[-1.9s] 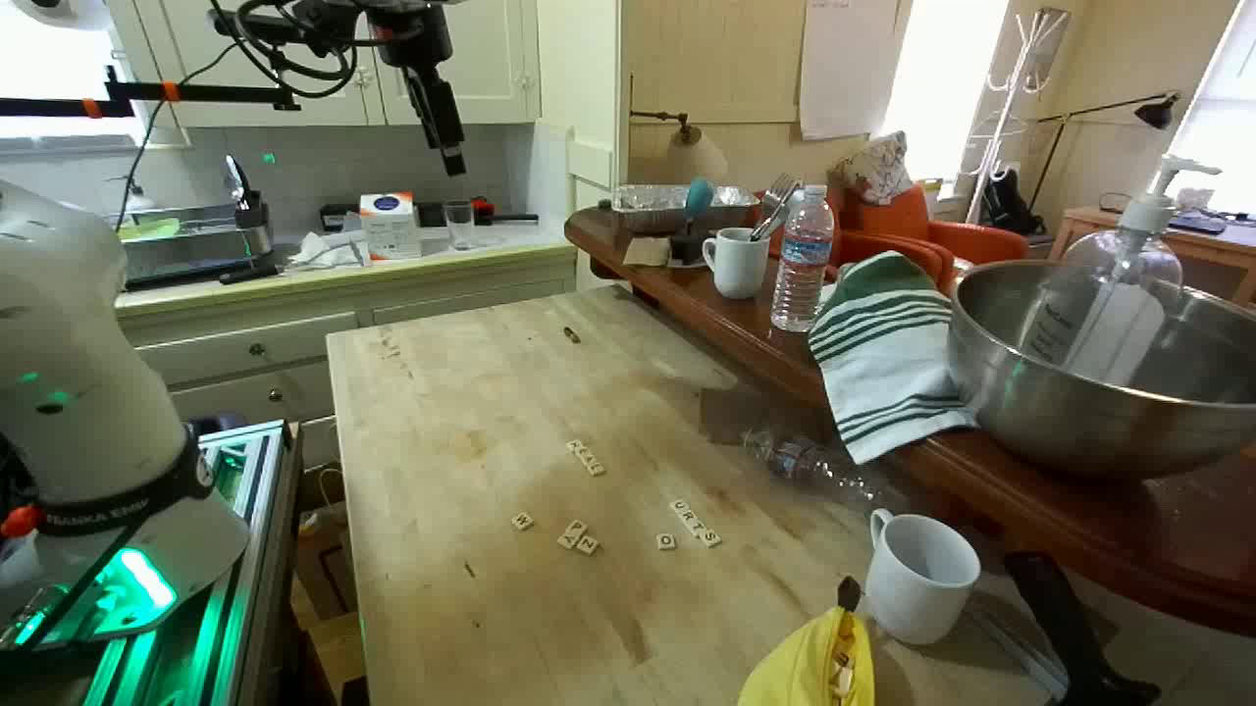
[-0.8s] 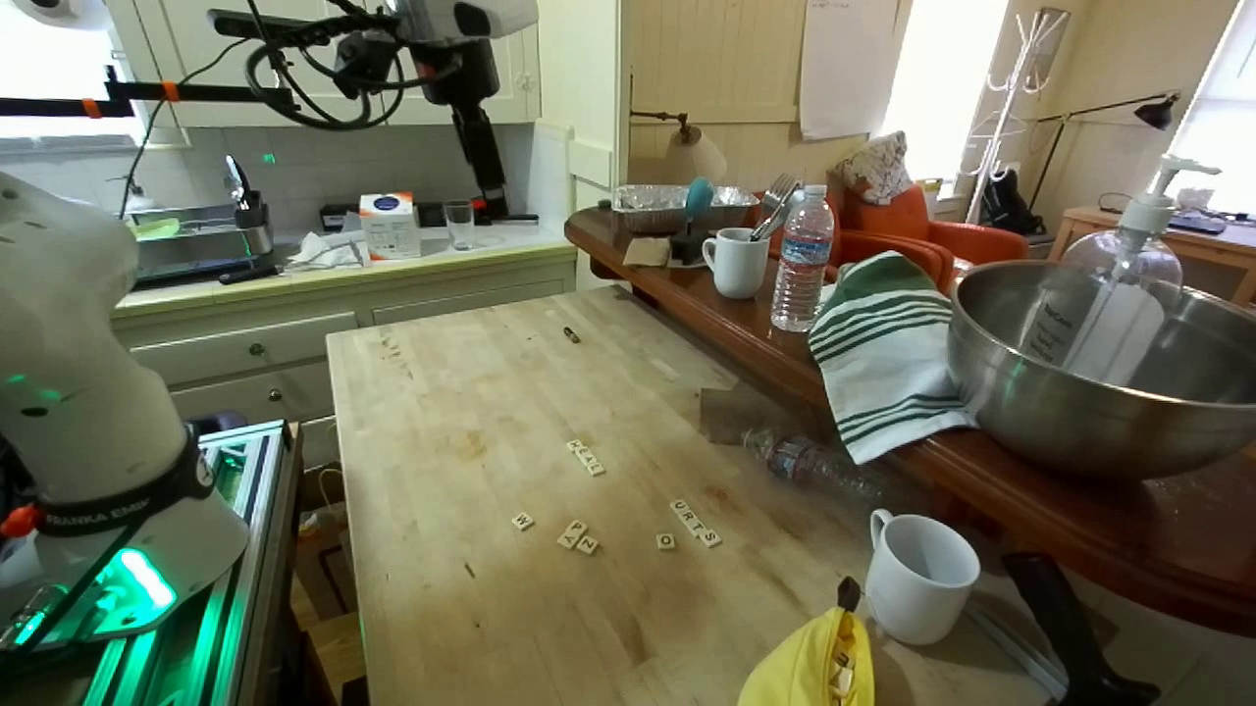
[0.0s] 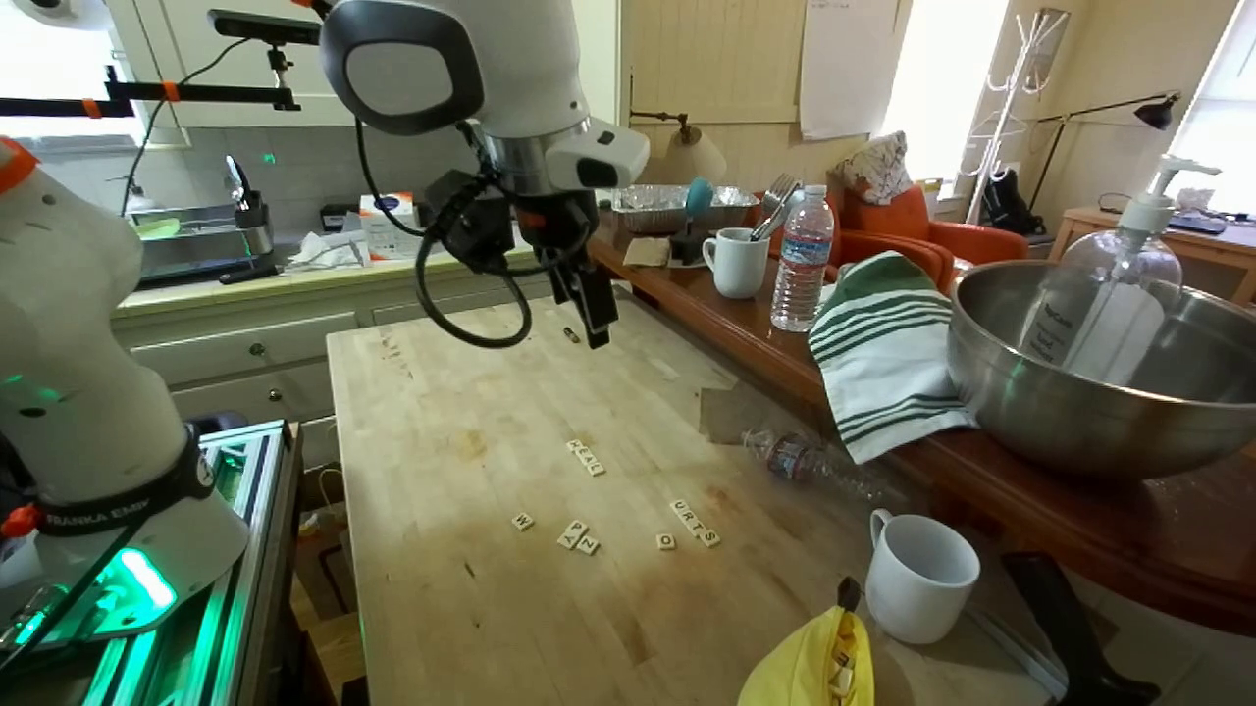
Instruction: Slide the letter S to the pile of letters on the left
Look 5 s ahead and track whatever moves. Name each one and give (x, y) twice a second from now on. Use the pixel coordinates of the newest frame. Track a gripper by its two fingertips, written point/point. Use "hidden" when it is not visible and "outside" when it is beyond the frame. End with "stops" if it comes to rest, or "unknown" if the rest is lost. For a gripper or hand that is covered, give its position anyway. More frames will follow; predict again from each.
gripper: (598, 344)/(565, 303) (609, 371)/(576, 328) (630, 399)/(593, 356) (676, 454)/(633, 410) (697, 490)/(675, 467) (707, 516)/(706, 516) (710, 532)/(709, 532) (711, 538)/(710, 537) (721, 537)/(721, 536) (720, 526)/(720, 526) (715, 506)/(714, 506)

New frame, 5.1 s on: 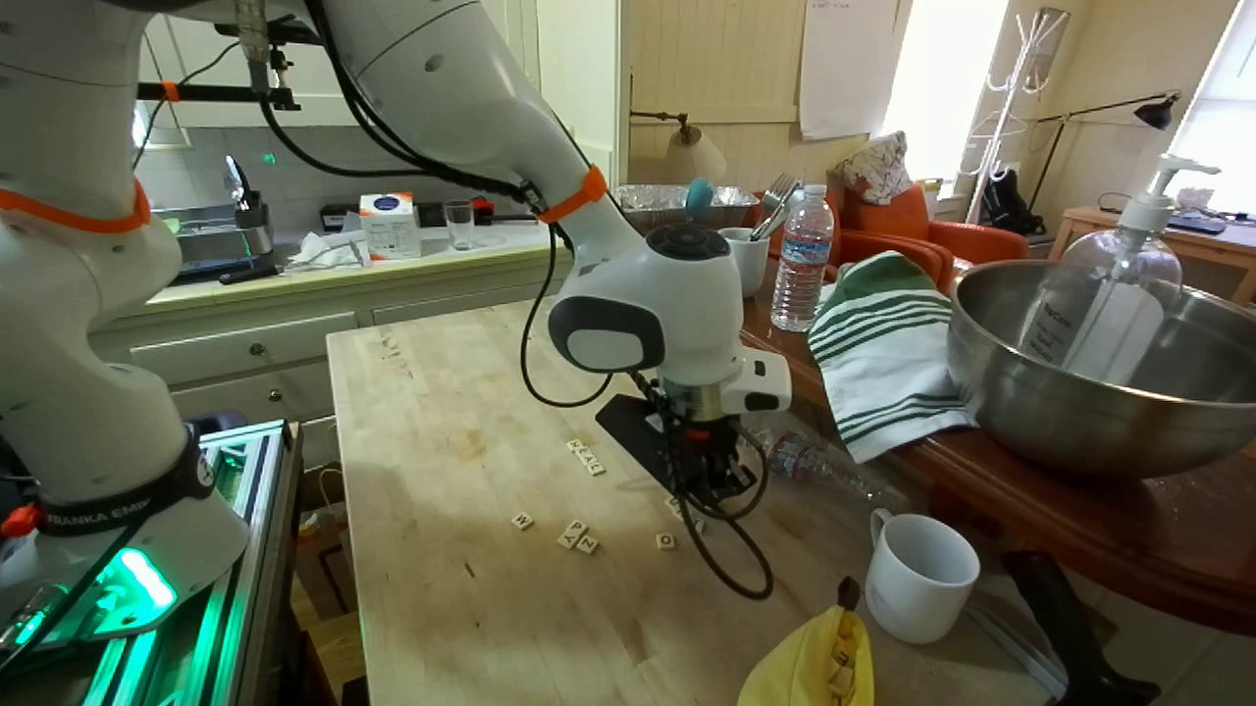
letter S tile: (706, 516) (691, 505) (659, 488) (630, 482) (608, 477) stops
gripper: (714, 503)/(713, 503) (699, 495)/(698, 494) (664, 482)/(664, 482) (632, 478)/(632, 477) (614, 476)/(614, 475) (608, 475)/(608, 475) (605, 476)/(605, 475) (608, 471)/(608, 471) (619, 454)/(617, 451) (629, 440)/(605, 417) (619, 431)/(583, 397)

